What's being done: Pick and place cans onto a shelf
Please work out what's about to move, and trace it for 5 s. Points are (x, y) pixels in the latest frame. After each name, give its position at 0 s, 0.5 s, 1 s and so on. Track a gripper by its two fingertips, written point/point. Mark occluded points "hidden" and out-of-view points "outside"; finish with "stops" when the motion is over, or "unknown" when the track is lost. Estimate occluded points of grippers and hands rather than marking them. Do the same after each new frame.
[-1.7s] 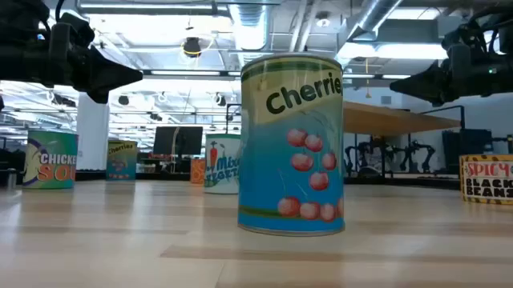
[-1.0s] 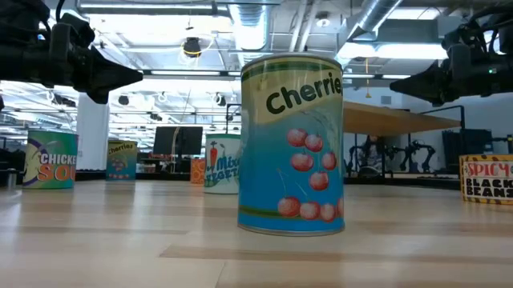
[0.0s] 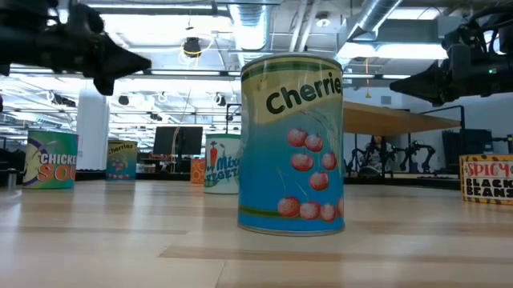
robot's left gripper: (153, 67)/(153, 67) (162, 105)/(162, 105) (146, 129)/(147, 130) (135, 130)/(139, 133) (130, 131)/(135, 135) (125, 142)/(129, 146) (126, 144)/(126, 144) (174, 88)/(174, 88) (238, 43)/(238, 43) (269, 63)/(269, 63) (276, 67)/(276, 66)

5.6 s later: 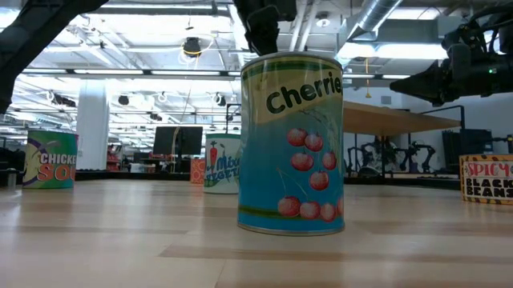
robot's left gripper: (279, 71)/(279, 71) (278, 67)/(278, 67) (280, 66)/(281, 65) (283, 22)/(283, 19) (251, 29)/(251, 29) (200, 52)/(200, 52) (205, 67)/(205, 67) (214, 75)/(214, 74) (211, 81)/(211, 80) (211, 84)/(210, 84) (211, 86)/(210, 86)
robot's right gripper: (391, 89)/(391, 89) (391, 89)/(391, 90) (391, 89)/(391, 89) (391, 89)/(391, 89) (391, 89)/(391, 90) (391, 89)/(391, 89) (391, 88)/(391, 88) (398, 56)/(398, 57) (417, 84)/(417, 84) (488, 122)/(491, 129) (490, 157)/(495, 159)

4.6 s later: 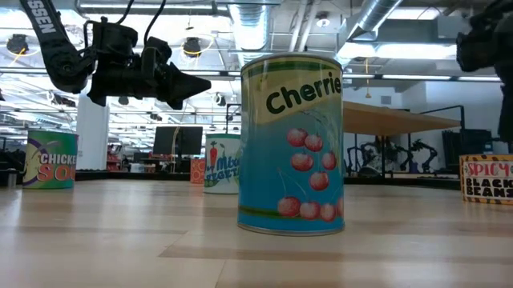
spicy black beans can: (491, 179) (487, 179) (483, 178) (469, 135) hidden hidden hidden hidden hidden hidden hidden
robot's right gripper: (496, 136)/(500, 141) (487, 157)/(491, 158) (482, 165)/(483, 165) (465, 122)/(465, 123) (369, 17)/(369, 18) (327, 87)/(327, 87) (318, 93)/(318, 93) (318, 93)/(317, 93) (315, 82)/(314, 82) (324, 62)/(324, 62) (314, 38)/(313, 41)

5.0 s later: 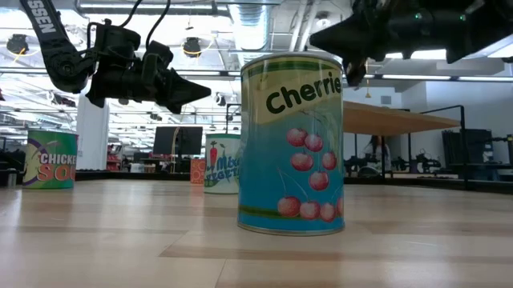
short green can: hidden hidden hidden hidden hidden hidden hidden (386, 63) (362, 109) hidden hidden
robot's left gripper: (210, 92)/(210, 91) (204, 82)/(203, 81) (200, 84)/(200, 84) (199, 79)/(199, 79) (198, 76)/(198, 76) (198, 76)/(197, 75) (201, 71)/(201, 71) (207, 76)/(206, 76) (207, 84)/(207, 83) stops
robot's right gripper: (314, 38)/(313, 41) (386, 54)/(385, 57) outside outside outside outside outside (386, 54)/(386, 54) (363, 101)/(363, 101) (351, 106)/(351, 106) (348, 105)/(348, 105)

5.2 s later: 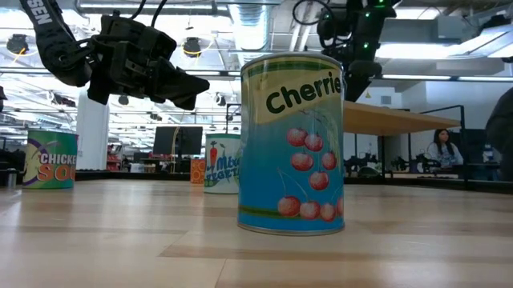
mixed vegetables can: (224, 163) (224, 163) (224, 163) (224, 163) (224, 163) (226, 164) (226, 144) (220, 96) hidden (367, 122) (368, 124)
robot's left gripper: (207, 84)/(207, 84) (207, 84)/(207, 84) (207, 84)/(207, 84) (209, 86)/(209, 85) (221, 113)/(220, 112) (218, 132)/(212, 132) (215, 139)/(214, 139) (205, 32)/(205, 32) (254, 51)/(254, 51) (351, 77)/(351, 77) (362, 82)/(362, 82)
robot's right gripper: (347, 107)/(347, 107) (346, 109)/(346, 108) (348, 108)/(346, 106) (353, 68)/(353, 68) (356, 58)/(356, 58) (358, 60)/(358, 61) (360, 56)/(360, 57) (343, 47)/(341, 49) (384, 13)/(375, 20) (429, 22)/(427, 24) (431, 22)/(428, 24)

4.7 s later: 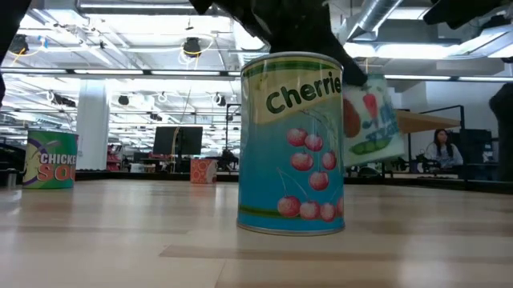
mixed vegetables can: (367, 122) (369, 126) (377, 141) (386, 156) (389, 162) (384, 163) (375, 161) (367, 115) (363, 64) (376, 105) (372, 108)
robot's left gripper: (363, 80)/(363, 80) (361, 83)/(361, 83) (367, 106)/(367, 106) (356, 94)/(356, 91) (279, 38)/(279, 38) (211, 46)/(211, 46) (209, 73)/(209, 73) (217, 92)/(217, 92) (216, 103)/(216, 103) stops
robot's right gripper: (430, 22)/(429, 23) (430, 24)/(428, 25) (429, 21)/(428, 23) (429, 18)/(425, 22) (414, 79)/(407, 82) (397, 111)/(379, 115) (379, 137)/(374, 137) (360, 29)/(360, 29) (362, 49)/(362, 49) (364, 92)/(364, 92) (361, 94)/(362, 95)

